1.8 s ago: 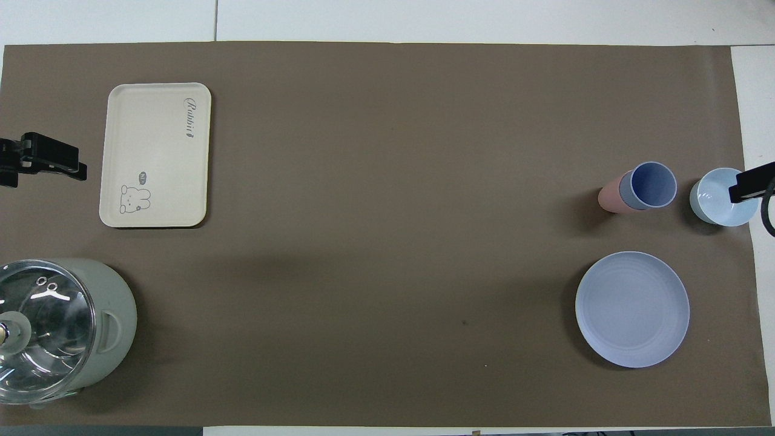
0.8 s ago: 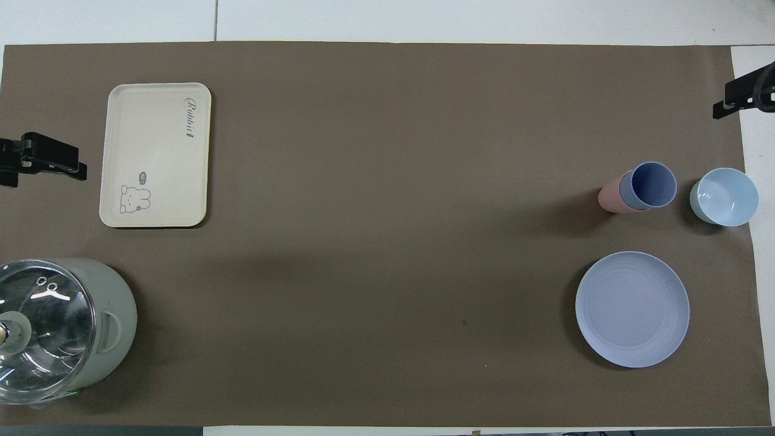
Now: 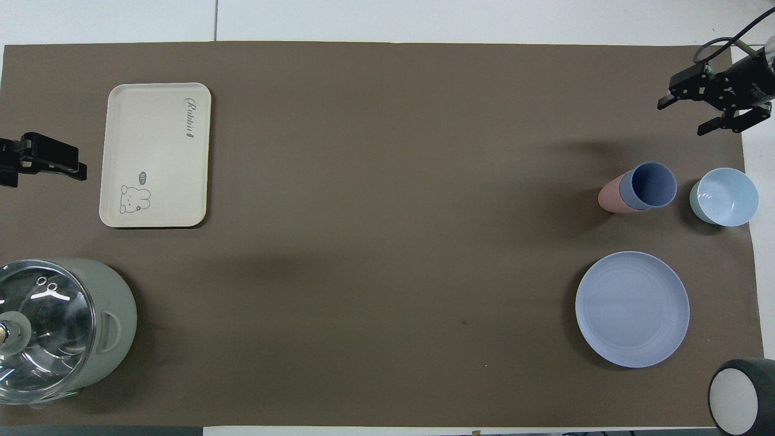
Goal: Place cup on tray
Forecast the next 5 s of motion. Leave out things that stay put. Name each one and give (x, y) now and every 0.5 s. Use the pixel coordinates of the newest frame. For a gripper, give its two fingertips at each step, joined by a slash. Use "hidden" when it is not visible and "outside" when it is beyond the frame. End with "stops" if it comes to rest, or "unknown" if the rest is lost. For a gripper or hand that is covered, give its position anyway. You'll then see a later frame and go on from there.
blue cup: (643, 188) (643, 188) (643, 188) (643, 188) (643, 188) (642, 192) (638, 192) (622, 174) (570, 146) (436, 133) (341, 146)
pink cup: (628, 193) (628, 193) (628, 193) (628, 193) (628, 193) (628, 196) (625, 196) (607, 180) (556, 157) (432, 147) (344, 157)
robot's left gripper: (79, 172)/(15, 180) (79, 172)/(15, 180) (79, 172)/(15, 180) (79, 172)/(15, 180) (79, 172)/(15, 180) (79, 172)/(15, 180) (79, 172)/(15, 180) (79, 172)/(15, 180) (79, 172)/(15, 180) (90, 170)/(26, 180) (215, 163)/(159, 191)
robot's right gripper: (698, 128)/(660, 105) (683, 151)/(649, 124) (660, 184)/(631, 153) (648, 200)/(620, 167) (641, 211)/(614, 176) (634, 220)/(609, 184) (620, 218)/(603, 187) (616, 199)/(604, 163) (542, 184)/(531, 145) (423, 177)/(421, 136) (335, 189)/(342, 148)

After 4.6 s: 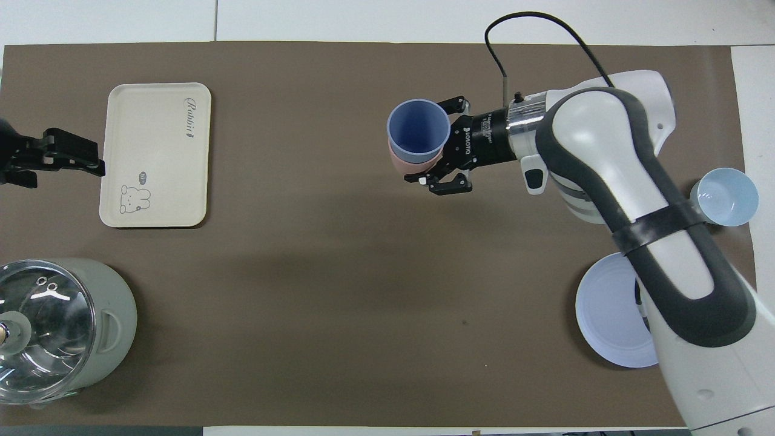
blue cup: (418, 132) (332, 148) (331, 148) (331, 148) (331, 148) (328, 146) (310, 131) (253, 117) (178, 138) (128, 159) (140, 159)
pink cup: (415, 147) (335, 159) (335, 159) (335, 159) (335, 159) (335, 159) (335, 159) (361, 160) (477, 159) (585, 168) (604, 174)
robot's left gripper: (102, 167)/(39, 179) (224, 158)/(170, 189) (274, 130)/(230, 173) (323, 144)/(282, 183) (319, 146)/(292, 172) (306, 157)/(303, 160) (296, 150)/(294, 153) (198, 121)/(195, 124) (105, 144)/(103, 146) (104, 162)/(102, 163) (118, 162)/(116, 164)
robot's right gripper: (406, 178)/(405, 137) (329, 191)/(336, 150) (328, 190)/(335, 149) (328, 190)/(335, 149) (328, 190)/(335, 149) (329, 189)/(337, 148) (330, 188)/(338, 146) (337, 188)/(345, 147) (443, 166)/(446, 126) (568, 194)/(562, 156) (594, 199)/(583, 164)

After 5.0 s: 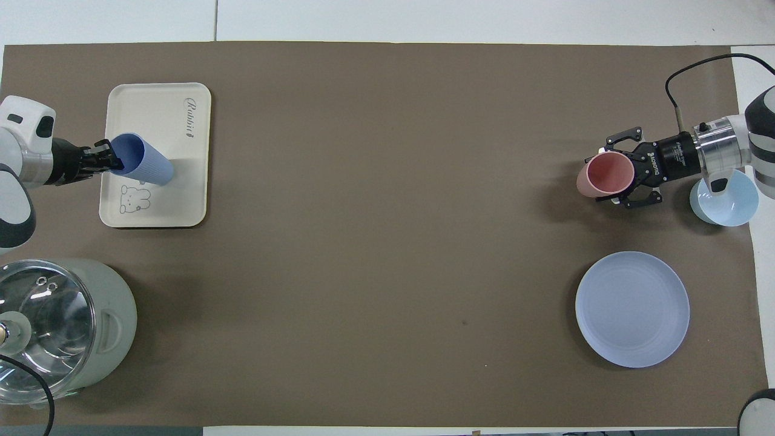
robot's left gripper: (118, 163)/(116, 164) (116, 159)/(114, 160) (124, 158)/(117, 161) (114, 152)/(69, 163) (127, 168)/(71, 170) (93, 162)/(29, 164) (97, 165)/(35, 167) (80, 154)/(16, 157) (82, 155)/(18, 157) (83, 155)/(18, 157) (85, 161)/(22, 163)
robot's right gripper: (594, 199)/(584, 164) (590, 198)/(579, 165) (592, 200)/(582, 167) (598, 204)/(585, 164) (614, 209)/(601, 168) (647, 208)/(631, 167) (694, 184)/(662, 147) (715, 166)/(660, 141) (753, 184)/(684, 172) outside/(713, 210) (771, 205)/(703, 209)

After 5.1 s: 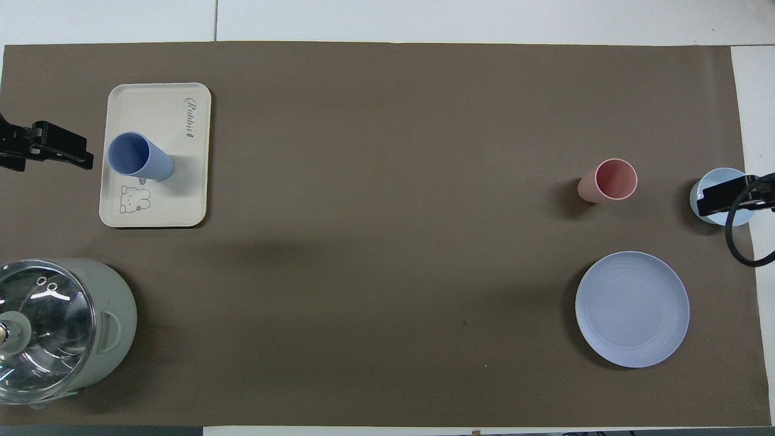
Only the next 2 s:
robot's right gripper: (771, 204)/(703, 208) (764, 201)/(697, 204) (774, 198)/(706, 200) outside/(709, 203) outside/(718, 199)

